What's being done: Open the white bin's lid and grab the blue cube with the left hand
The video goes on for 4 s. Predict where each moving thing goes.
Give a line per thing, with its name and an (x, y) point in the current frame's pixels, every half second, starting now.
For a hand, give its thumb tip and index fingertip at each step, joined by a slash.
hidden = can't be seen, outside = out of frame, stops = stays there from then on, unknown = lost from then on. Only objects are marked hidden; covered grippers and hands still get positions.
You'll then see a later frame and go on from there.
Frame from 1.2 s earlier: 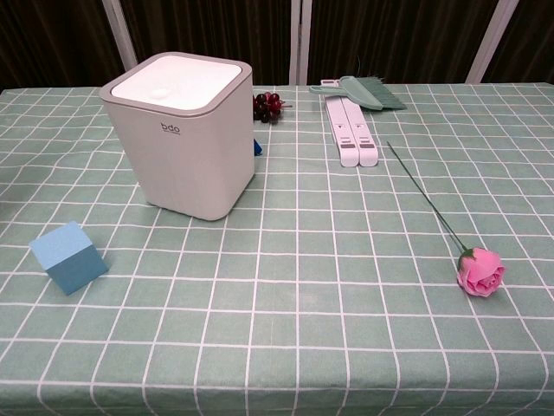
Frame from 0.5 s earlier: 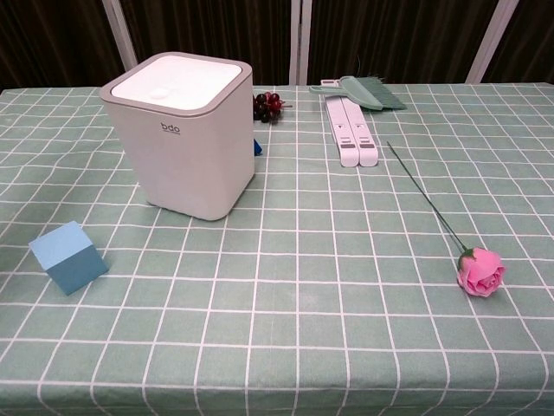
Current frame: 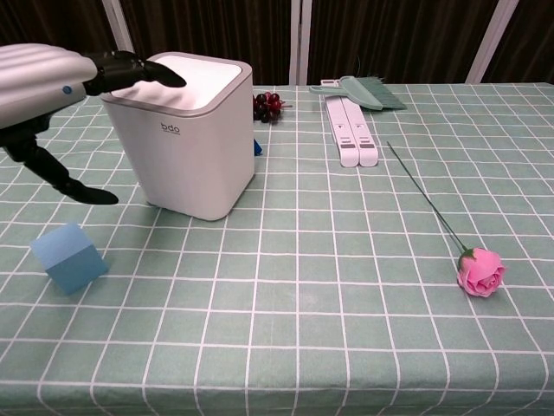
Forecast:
blue cube: (69, 257) (69, 257) (69, 257) (69, 257) (68, 258) (52, 238) (35, 116) (113, 17) hidden
white bin lid: (177, 82) (182, 74) (199, 39) stops
left robot hand: (118, 200)/(186, 84) (101, 216)/(156, 106) (1, 264)/(14, 152) (16, 295)/(76, 190) (55, 302)/(100, 224) (58, 265)/(82, 222) (40, 140)/(60, 103) (116, 42)/(138, 0) (91, 81)/(122, 0)

